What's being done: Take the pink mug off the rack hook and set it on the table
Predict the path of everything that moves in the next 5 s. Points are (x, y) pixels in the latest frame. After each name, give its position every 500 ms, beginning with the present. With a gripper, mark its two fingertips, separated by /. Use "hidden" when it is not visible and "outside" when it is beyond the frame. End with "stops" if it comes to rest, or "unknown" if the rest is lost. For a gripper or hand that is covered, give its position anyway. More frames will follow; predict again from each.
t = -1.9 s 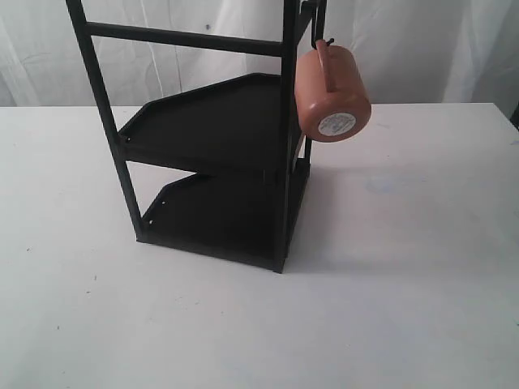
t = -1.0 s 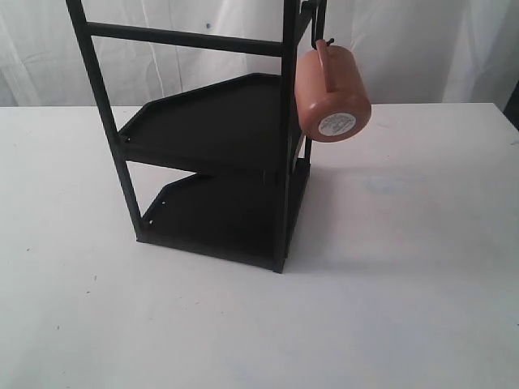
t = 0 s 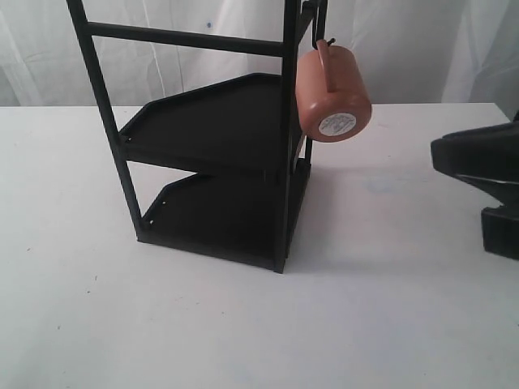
pink mug: (332, 93) (332, 93) (332, 93) (332, 93) (332, 93) (332, 93) (334, 87) (335, 86) (334, 83) (344, 70) (354, 57)
robot's right gripper: (433, 153)/(441, 148) (392, 92)/(430, 94) (336, 63)/(375, 55) (323, 51)/(357, 44) (321, 66)/(352, 59) (311, 66)/(340, 62) (307, 74)/(331, 72) (312, 75)/(328, 73) (316, 70)/(325, 69) (316, 69)/(320, 68) (320, 47)/(324, 46)

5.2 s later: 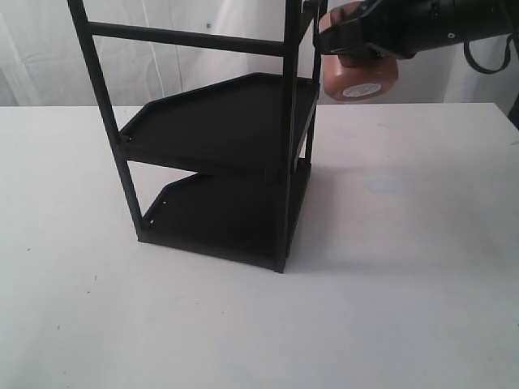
pink mug: (358, 52) (380, 56) (403, 60) (401, 81) (400, 102) (397, 129) (391, 182) (382, 227) (373, 249) (376, 268) (385, 292)
robot's right gripper: (326, 43)/(330, 42) (349, 38)/(354, 37) (365, 53)/(369, 52) (375, 79)/(380, 78) (375, 95)/(380, 93) (360, 133)/(365, 130) (356, 192)/(360, 187) (351, 245)/(355, 240) (346, 259)/(349, 253) (353, 309)/(356, 301) (356, 330)/(359, 322)

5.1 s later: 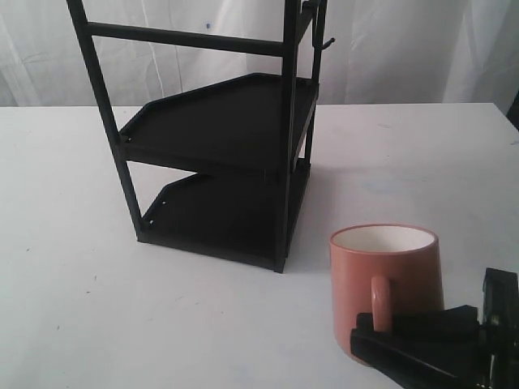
pink mug: (387, 297) (389, 269) (389, 267) (389, 266) (387, 269) (380, 280) (367, 302) (368, 303) (372, 305) (368, 310) (364, 314)
robot's left gripper: outside outside outside outside outside outside (152, 153)/(150, 200) (284, 189)/(279, 250) (340, 231)/(329, 294) (335, 246)/(312, 304) (334, 327)/(325, 344)
robot's right gripper: (356, 337)/(359, 329) (357, 316)/(360, 307) (358, 311)/(361, 302) (356, 312)/(359, 303) (354, 313)/(357, 305) (352, 320)/(354, 311) (344, 357)/(346, 346) (343, 359)/(345, 348) (343, 362)/(345, 351) (343, 368)/(344, 357) (344, 372)/(347, 358)

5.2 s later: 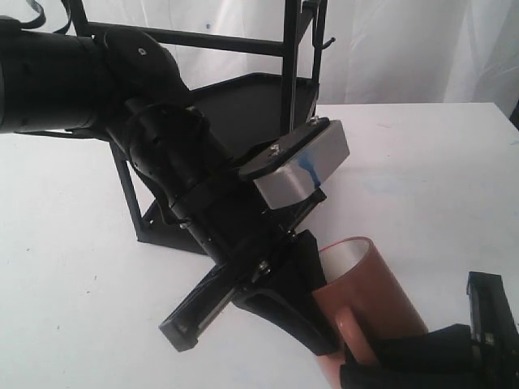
pink mug: (362, 316) (350, 301) (338, 285) (290, 295) (243, 304) (204, 313) (202, 315) stops
robot's left gripper: (334, 326)/(326, 344) (341, 313)/(335, 327) (320, 305)/(316, 318) (256, 302)/(252, 313) (202, 318)/(197, 329) (192, 336)/(188, 347) (193, 337)/(189, 348) (194, 327)/(186, 354) (190, 291)/(178, 346) (161, 280)/(160, 294) (134, 195)/(136, 198)
robot's right gripper: (344, 372)/(347, 358) (344, 355)/(355, 312) (349, 325)/(363, 288) (360, 300)/(379, 268) stops

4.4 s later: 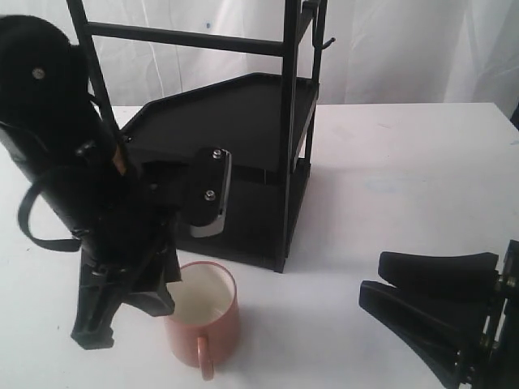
robot's left gripper: (169, 276)/(165, 313) (136, 223)/(138, 227) (1, 188)/(4, 192) outside outside outside outside stops
robot's right gripper: (362, 296)/(380, 266) (362, 296)/(380, 266) (362, 295)/(380, 267) (364, 292)/(383, 265) (370, 287)/(376, 277) (373, 285)/(373, 285) (373, 286)/(373, 286) (373, 286)/(373, 286) (438, 212)/(438, 212) outside outside

